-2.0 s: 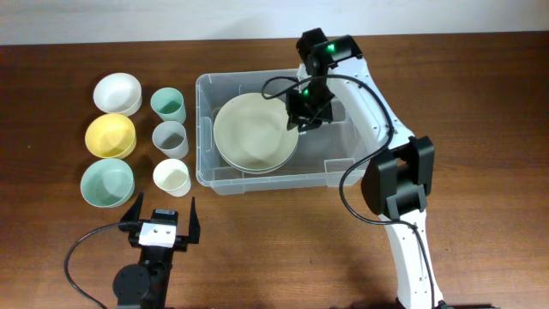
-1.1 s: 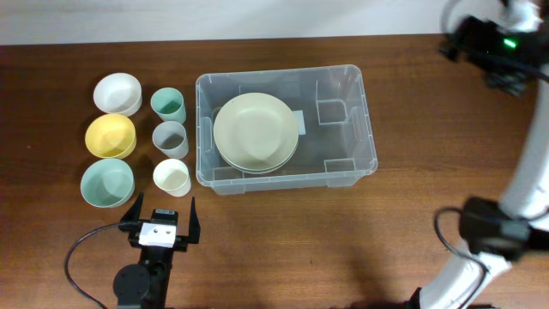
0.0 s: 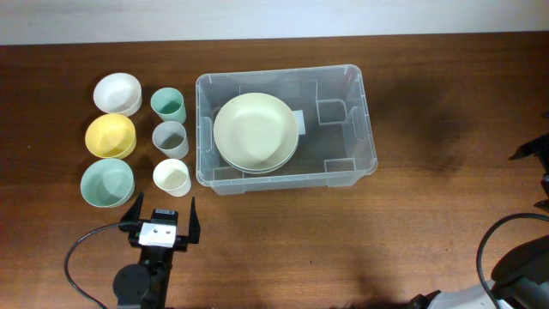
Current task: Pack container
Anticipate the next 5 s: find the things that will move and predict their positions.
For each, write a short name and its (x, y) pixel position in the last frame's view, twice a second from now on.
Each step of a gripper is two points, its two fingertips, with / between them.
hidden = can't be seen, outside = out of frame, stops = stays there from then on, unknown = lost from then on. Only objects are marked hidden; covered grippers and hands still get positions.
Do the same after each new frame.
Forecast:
robot's left gripper: (142, 194)/(190, 199) (142, 194)/(190, 198) (141, 184)/(192, 193) (132, 121)/(183, 138) (102, 140)/(147, 127) (58, 193)/(90, 156) (85, 210)/(112, 176) (91, 223)/(115, 188) (95, 220)/(114, 190) (104, 219)/(115, 203) (109, 210)/(110, 209)

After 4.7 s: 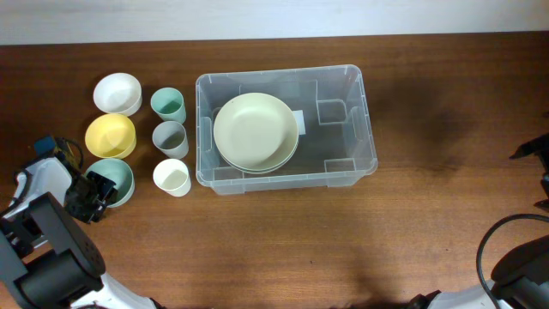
green bowl: (109, 183) (115, 184) (107, 147) (93, 92) (228, 95) (336, 99) (332, 110) (330, 116) (329, 121) (327, 127) (324, 134)
robot's left gripper: (105, 217)/(113, 204) (110, 208)/(110, 208) (86, 195)/(86, 195) (87, 116)/(87, 116) (300, 80)/(300, 80) (312, 101)/(312, 101) (309, 112)/(309, 112) (307, 118)/(307, 118) (306, 122)/(306, 122) (303, 124)/(308, 124) (299, 115)/(321, 115)

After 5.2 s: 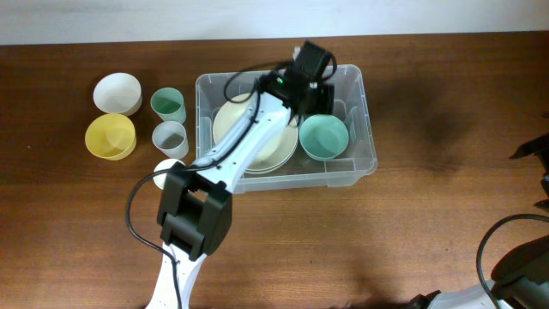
yellow bowl: (111, 136) (111, 136) (111, 136) (111, 136) (115, 139) (120, 141) (121, 146) (81, 124) (142, 46) (278, 80) (331, 106)
robot's left gripper: (298, 97)/(327, 98) (164, 83)/(207, 67) (78, 140)/(109, 107) (90, 168)/(116, 138) (102, 171)/(119, 151) (114, 167)/(117, 163) (112, 168)/(112, 168) (70, 144)/(70, 144) (132, 70)/(132, 70) (301, 85)/(301, 85) (305, 113)/(306, 113)

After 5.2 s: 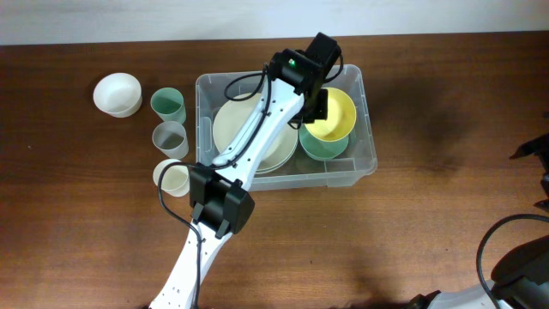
yellow bowl: (329, 114) (327, 125) (325, 135) stops
robot's left gripper: (306, 117)/(306, 117) (309, 128)/(309, 128) (304, 128)/(322, 129) (303, 122)/(320, 122) (303, 119)/(320, 119) (197, 69)/(240, 59) (92, 108)/(123, 77) (75, 122)/(99, 90) (88, 121)/(112, 91) (92, 130)/(116, 101) (98, 141)/(122, 113)

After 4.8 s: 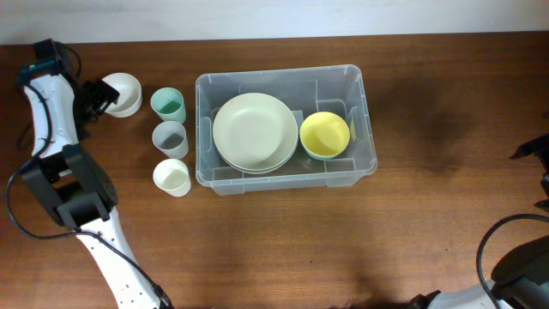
white bowl: (118, 94) (118, 96) (117, 109) (102, 113) (111, 59) (223, 59) (344, 106) (331, 122) (329, 130) (325, 134) (325, 134)
robot's left gripper: (91, 132)/(116, 103) (98, 142)/(122, 114) (109, 135)/(114, 129) (92, 133)/(92, 133) (66, 78)/(66, 78) (226, 62)/(226, 62) (320, 103)/(320, 103) (310, 121)/(310, 121) (306, 123)/(313, 125) (294, 115)/(324, 121) (258, 89)/(300, 95)

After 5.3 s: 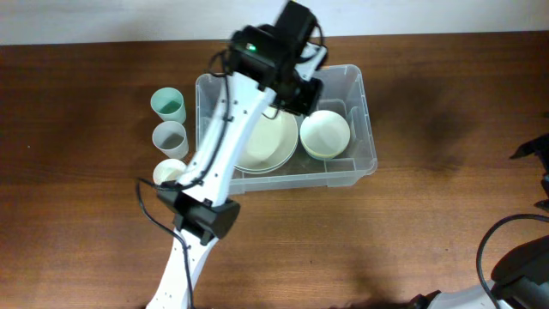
green bowl: (323, 137) (323, 137) (323, 137) (323, 137) (323, 137) hidden hidden hidden hidden (321, 115) (321, 115)
yellow bowl: (325, 135) (325, 135) (325, 135) (325, 135) (325, 135) hidden hidden hidden hidden (321, 112) (321, 112)
white bowl: (325, 134) (325, 134) (325, 134) (325, 134) (325, 134) (325, 133) (324, 123) (322, 113) stops
robot's left gripper: (306, 108)/(306, 108) (319, 132)/(319, 132) (329, 150)/(329, 150) (327, 155)/(327, 155) (328, 155)/(328, 155) (327, 160)/(327, 160) (328, 147)/(328, 147) (323, 135)/(323, 135) (315, 93)/(323, 97) (168, 54)/(217, 51) (111, 108)/(152, 91)

